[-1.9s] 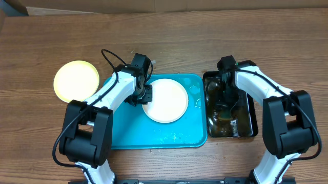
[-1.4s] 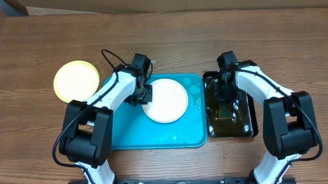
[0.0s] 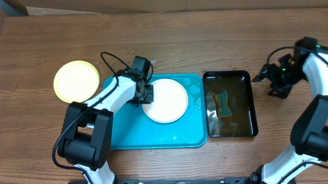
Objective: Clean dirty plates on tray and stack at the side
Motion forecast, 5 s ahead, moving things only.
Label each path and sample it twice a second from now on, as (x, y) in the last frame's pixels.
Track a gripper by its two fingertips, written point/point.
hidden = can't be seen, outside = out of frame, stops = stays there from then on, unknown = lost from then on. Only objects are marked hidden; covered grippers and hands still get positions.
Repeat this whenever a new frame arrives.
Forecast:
white plate: (165, 101) (165, 101) (165, 101) (165, 101) (165, 101) (165, 101) (166, 100) (170, 87) (187, 66) (219, 61) (237, 45)
green and yellow sponge: (222, 104) (223, 105) (224, 109) (227, 122) stops
robot's left gripper: (141, 100)/(148, 100) (141, 100)/(149, 100) (141, 100)/(149, 100) (141, 100)/(150, 100) (140, 100)/(150, 100) (140, 100)/(150, 100) (146, 101)/(146, 101) (145, 83)/(145, 83) (163, 61)/(163, 61) (200, 52)/(200, 52) (225, 38)/(225, 38)
robot's right gripper: (251, 82)/(265, 94) (223, 98)/(238, 101) (220, 115)/(227, 115) (223, 126)/(239, 127) (227, 92)/(252, 98) (273, 79)/(294, 94) (284, 68)/(304, 84) stops

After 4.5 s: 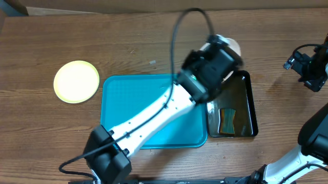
white plate: (219, 61) (237, 45) (230, 74) (200, 68) (116, 53) (72, 68) (74, 75) (76, 82) stops
robot's left gripper: (200, 52)/(200, 52) (225, 38)/(225, 38) (213, 66)/(213, 66) (180, 59)/(180, 59) (88, 66)/(88, 66) (52, 87)/(52, 87) (51, 92)/(53, 90) (63, 85)/(75, 68) (106, 72)/(124, 62) (124, 72)/(144, 66) (123, 72)/(144, 66)

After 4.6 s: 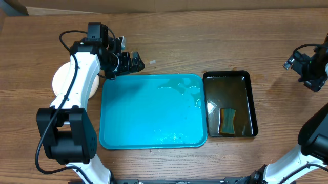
robot's right gripper: (284, 68)/(304, 84) (284, 68)/(304, 83) (279, 43)/(306, 56) (260, 80)/(296, 76) (278, 118)/(315, 111) (254, 106)/(287, 96) (239, 103)/(267, 95) (233, 105)/(259, 99) (234, 106)/(260, 103) stops

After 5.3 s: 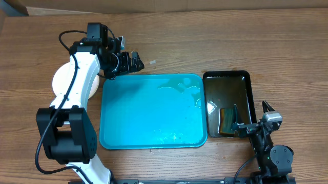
robot's left gripper: (123, 72)/(143, 66) (123, 72)/(143, 66) (111, 57)/(136, 55) (90, 75)/(123, 78) (95, 97)/(125, 102) (78, 98)/(107, 101) (87, 104)/(109, 100) (93, 109)/(120, 108) stops

